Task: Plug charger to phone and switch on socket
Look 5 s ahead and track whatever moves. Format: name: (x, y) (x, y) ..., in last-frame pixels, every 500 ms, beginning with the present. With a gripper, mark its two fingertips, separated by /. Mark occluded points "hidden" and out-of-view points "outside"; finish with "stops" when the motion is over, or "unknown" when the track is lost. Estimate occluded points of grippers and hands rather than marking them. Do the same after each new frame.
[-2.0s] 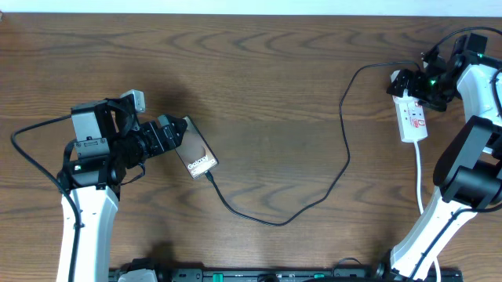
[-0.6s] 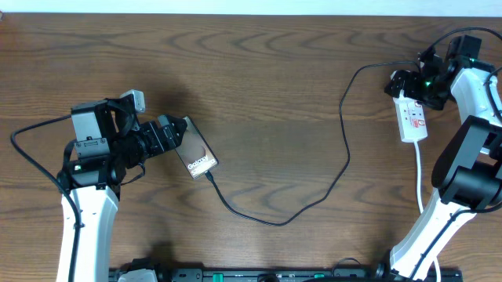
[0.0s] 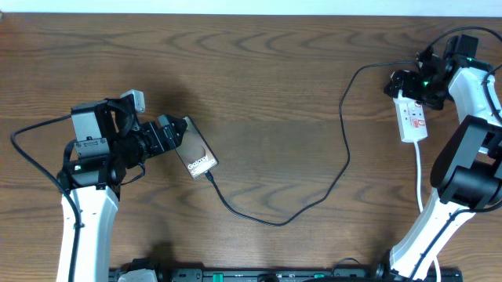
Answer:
robot's right gripper: (386, 91)/(417, 101) (386, 94)/(416, 105) (387, 95)/(418, 105) (387, 93)/(418, 103) (386, 92)/(417, 102) (386, 92)/(417, 102) (385, 90)/(416, 101) (385, 91)/(416, 101) (384, 91)/(415, 102) (375, 92)/(402, 106) (391, 97)/(420, 114)

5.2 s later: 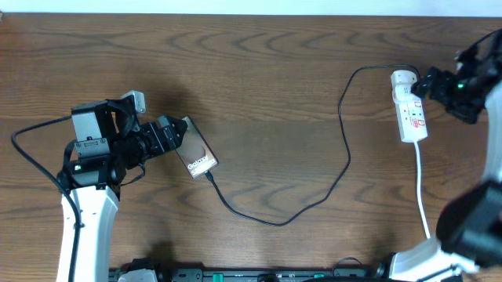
robot's left gripper: (158, 133)/(186, 124) (158, 133)/(186, 124) (158, 133)/(186, 124) (158, 134)/(186, 125) (162, 146)/(197, 147) (140, 159)/(178, 160) stops
robot's right gripper: (414, 90)/(449, 109) (433, 88)/(475, 108) (433, 89)/(475, 109) (433, 89)/(475, 109) (433, 89)/(475, 109) (433, 89)/(475, 109) (433, 89)/(475, 109) (433, 89)/(475, 109) (433, 89)/(475, 109) (433, 90)/(475, 110) (361, 58)/(408, 51)

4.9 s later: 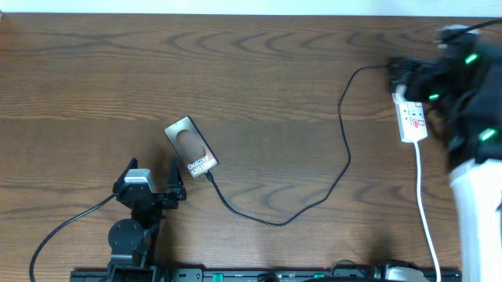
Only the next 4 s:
robot's right gripper: (387, 58)/(432, 62) (325, 118)/(368, 97) (329, 165)/(370, 148) (342, 168)/(383, 159) (347, 165)/(390, 157) stops

